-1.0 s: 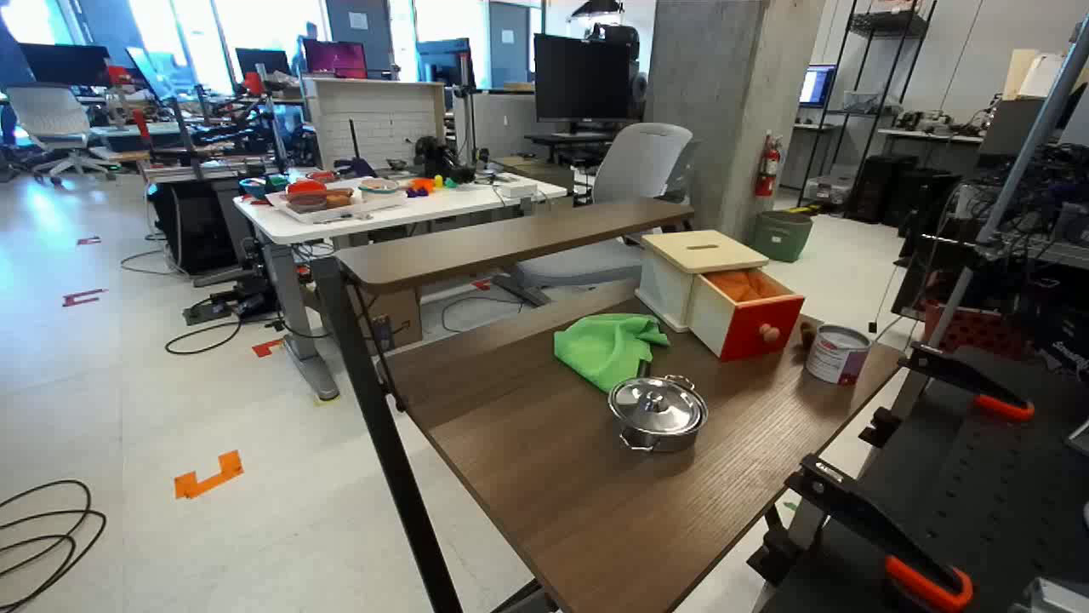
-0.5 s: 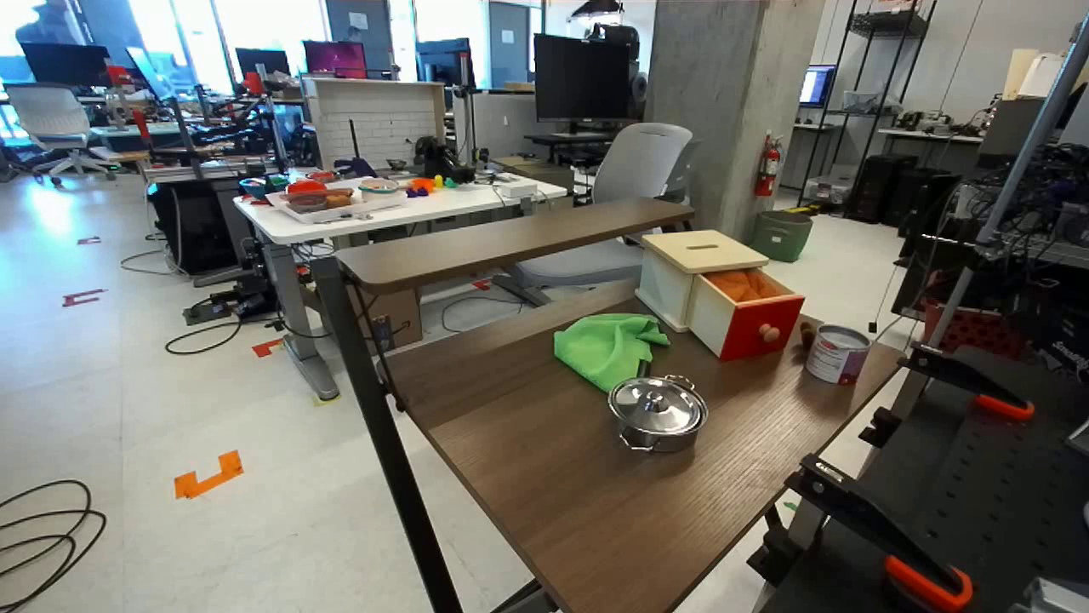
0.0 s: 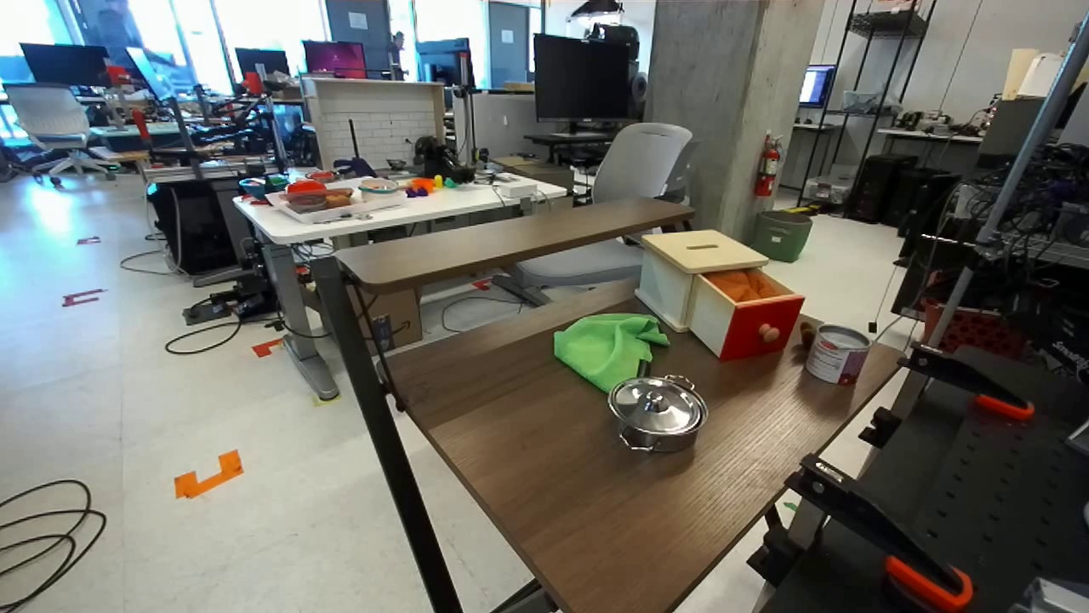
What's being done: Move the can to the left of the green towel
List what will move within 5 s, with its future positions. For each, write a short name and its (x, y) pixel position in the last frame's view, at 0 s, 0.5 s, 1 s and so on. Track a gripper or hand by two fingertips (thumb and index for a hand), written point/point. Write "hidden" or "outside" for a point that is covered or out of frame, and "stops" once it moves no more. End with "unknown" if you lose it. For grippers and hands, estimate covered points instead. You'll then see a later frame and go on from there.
gripper: outside (933, 173)/(900, 180) (934, 270)/(892, 289) (922, 300)/(873, 320) (891, 323)/(839, 343) (877, 333)/(826, 354) (874, 325)/(821, 342) (884, 313)/(828, 325) (884, 330)/(832, 345) (872, 326)/(835, 350) (854, 317)/(826, 343)

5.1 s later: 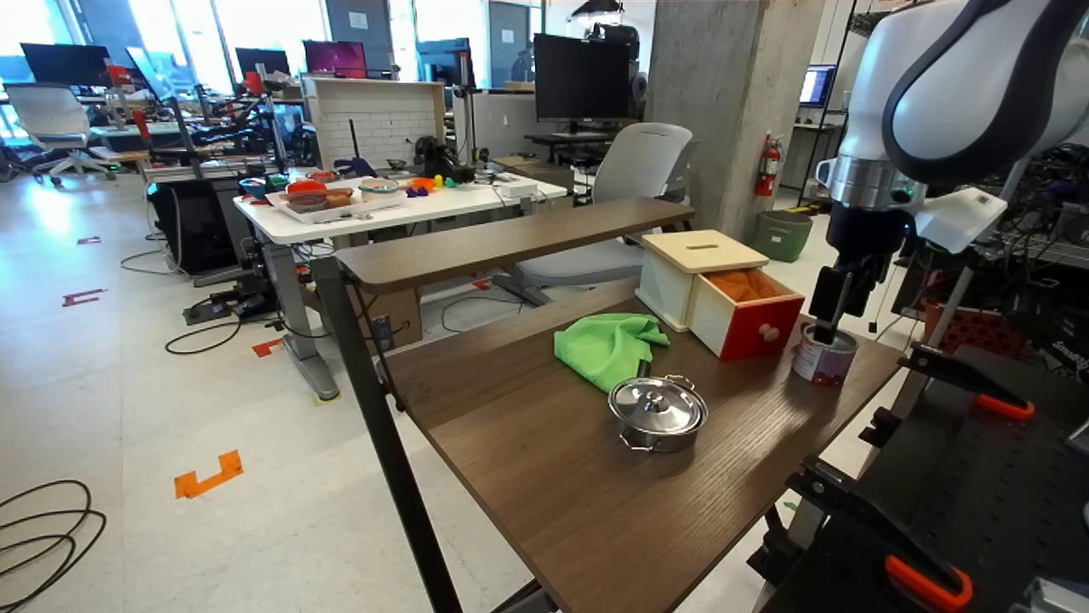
tin can with pink and white label: (824, 354) (824, 354) (822, 353) (817, 351) (797, 323) (749, 298) (676, 300) (606, 306) (577, 349) (566, 366) (561, 373)
human hand holding controller: outside outside outside outside outside outside outside (1006, 302)/(966, 312) (994, 328)/(954, 339) (1004, 319)/(964, 328) (1019, 300)/(980, 308)
gripper: (853, 316)/(825, 342) (850, 328)/(825, 356) (844, 343)/(823, 367) (836, 344)/(819, 366) (814, 319)/(802, 341) (770, 265)/(758, 284) (685, 245)/(667, 263) (623, 294)/(601, 319) (593, 336)/(571, 365) (583, 355)/(561, 387) (580, 343)/(550, 383)

